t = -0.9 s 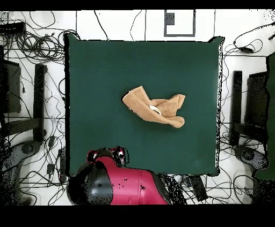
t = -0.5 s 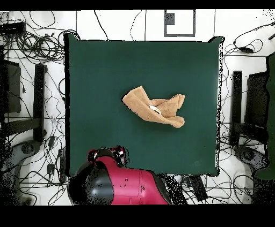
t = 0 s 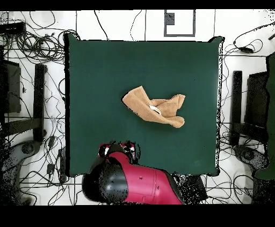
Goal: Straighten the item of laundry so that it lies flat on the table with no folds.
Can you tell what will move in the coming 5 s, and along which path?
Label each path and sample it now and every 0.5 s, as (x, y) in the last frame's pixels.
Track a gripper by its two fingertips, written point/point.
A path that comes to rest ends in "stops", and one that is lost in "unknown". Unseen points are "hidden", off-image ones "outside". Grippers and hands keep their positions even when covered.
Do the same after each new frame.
gripper: (117, 141)/(128, 141) (125, 136)/(135, 136) (125, 136)/(135, 136) (127, 136)/(136, 136) (129, 129)/(138, 129) (132, 115)/(142, 115) (137, 104)/(147, 105) (145, 98)/(155, 99) (147, 93)/(158, 94) (149, 85)/(159, 87) (151, 78)/(162, 80)

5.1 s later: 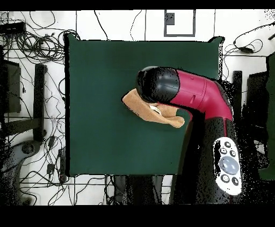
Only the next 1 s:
gripper: (151, 77)/(162, 78) (149, 71)/(160, 72) (145, 69)/(155, 69)

